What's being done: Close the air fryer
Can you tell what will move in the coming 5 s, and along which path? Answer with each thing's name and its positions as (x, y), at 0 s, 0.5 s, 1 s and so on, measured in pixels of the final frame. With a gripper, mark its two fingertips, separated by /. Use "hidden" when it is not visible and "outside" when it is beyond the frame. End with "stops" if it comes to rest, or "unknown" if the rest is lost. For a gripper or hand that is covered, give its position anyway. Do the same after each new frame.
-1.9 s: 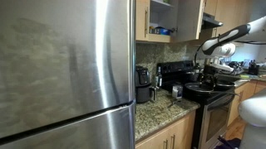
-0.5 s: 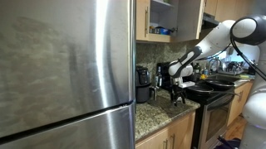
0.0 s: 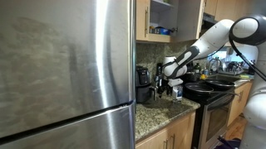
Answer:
gripper: (167, 95)/(160, 97) (163, 92)/(156, 95) (155, 87)/(149, 88) (155, 87)/(148, 89) (154, 85)/(148, 86) (152, 82)/(145, 84) (149, 86)/(142, 87) (147, 90)/(140, 89) (147, 87)/(140, 86) (142, 89)/(134, 87) (139, 91)/(131, 87)

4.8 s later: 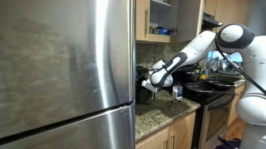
gripper: (138, 90)/(130, 86) (144, 93)/(135, 89) (147, 93)/(138, 90) (154, 94)/(144, 91) (156, 93)/(146, 91) (153, 90)/(144, 87) (153, 90)/(144, 87) (163, 92)/(154, 88) (169, 91)/(159, 87) (178, 96)/(168, 95) (178, 96)/(168, 95)

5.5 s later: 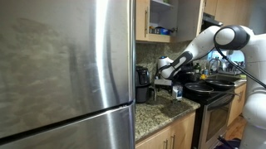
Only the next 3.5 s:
gripper: (168, 92)/(159, 91) (161, 91)/(152, 90) (161, 91)/(153, 90) (160, 89)/(152, 88) (158, 91)/(150, 88) (155, 90)/(147, 88) (156, 90)/(148, 88) (156, 87)/(148, 86)

